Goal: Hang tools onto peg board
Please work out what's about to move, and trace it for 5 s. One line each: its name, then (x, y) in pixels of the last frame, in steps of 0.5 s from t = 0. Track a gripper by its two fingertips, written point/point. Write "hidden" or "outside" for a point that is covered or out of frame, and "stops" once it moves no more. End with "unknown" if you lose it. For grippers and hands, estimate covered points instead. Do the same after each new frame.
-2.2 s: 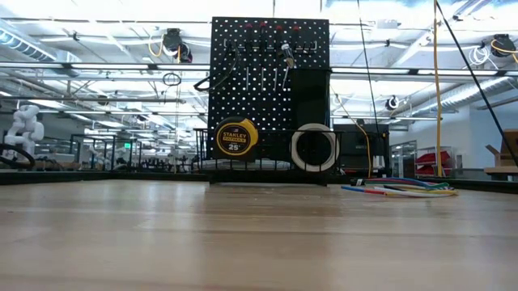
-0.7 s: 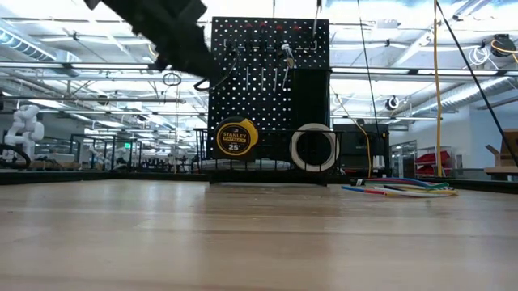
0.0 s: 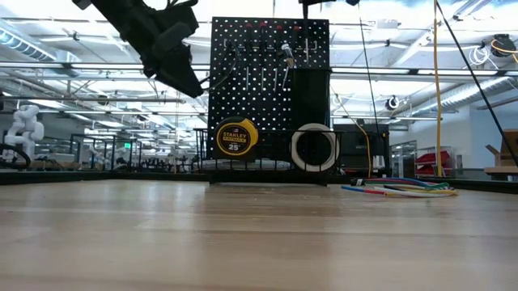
red and black screwdriver: (306, 31) (307, 34) (308, 39) (308, 45) stops
robot's left gripper: (198, 96)/(202, 94) (197, 97)/(202, 95) (197, 97)/(202, 95) (197, 97)/(202, 94) (206, 35)/(209, 26) outside outside (145, 34)/(146, 22) (149, 69)/(150, 57) (150, 87)/(150, 74) (139, 97)/(139, 85)
robot's right gripper: (301, 1)/(304, 2) (305, 6)/(307, 8) (302, 7)/(309, 9) (301, 6)/(310, 9) outside outside outside (341, 2)/(341, 13) (365, 41)/(363, 53) (380, 83)/(378, 94) (393, 95)/(391, 106)

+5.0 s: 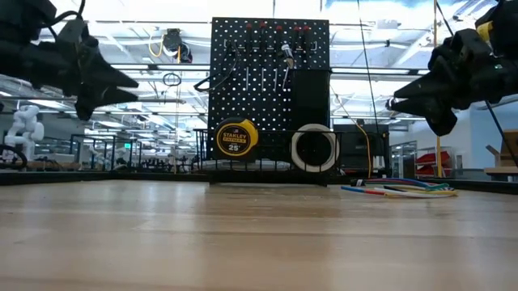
robot's left gripper: (139, 97)/(139, 85) (136, 101)/(138, 91) (137, 102)/(138, 99) stops
robot's right gripper: (393, 95)/(391, 106) (405, 113)/(406, 121) stops

